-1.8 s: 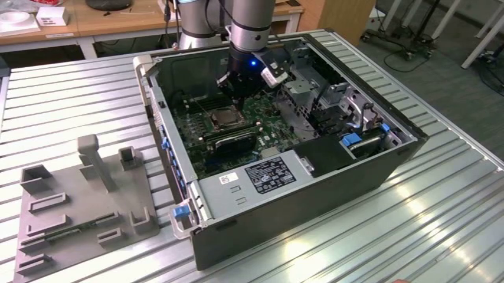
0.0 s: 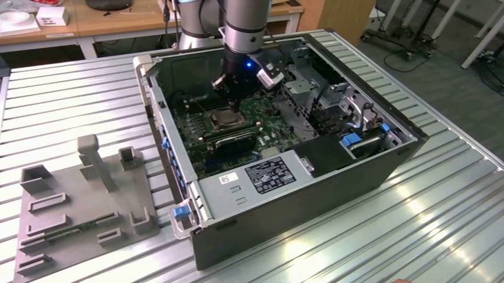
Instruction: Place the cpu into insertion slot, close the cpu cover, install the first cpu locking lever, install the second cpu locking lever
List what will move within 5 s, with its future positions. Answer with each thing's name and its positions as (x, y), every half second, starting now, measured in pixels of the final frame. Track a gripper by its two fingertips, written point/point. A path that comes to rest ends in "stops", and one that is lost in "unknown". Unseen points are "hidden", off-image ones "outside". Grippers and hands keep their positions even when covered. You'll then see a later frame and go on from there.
metal cpu locking lever: (237, 113) (236, 114) (234, 115) (233, 116) (232, 117) (230, 118) stops
gripper: (236, 111)/(236, 111) (234, 111)/(234, 111) (232, 112)/(232, 112) (229, 113)/(229, 113) (226, 114)/(226, 114) (222, 115)/(221, 115) (219, 116)/(218, 116) stops

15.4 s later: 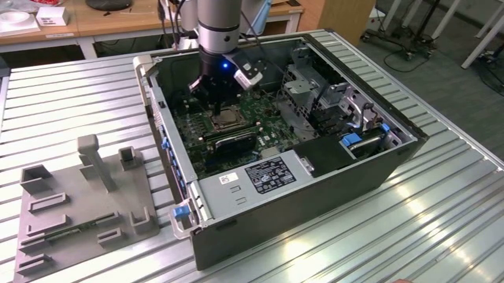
gripper: (217, 114)/(217, 114) (217, 111)/(217, 111) (217, 110)/(217, 110) (217, 110)/(217, 110) (219, 109)/(219, 109) (221, 109)/(221, 109) (225, 108)/(224, 108) stops

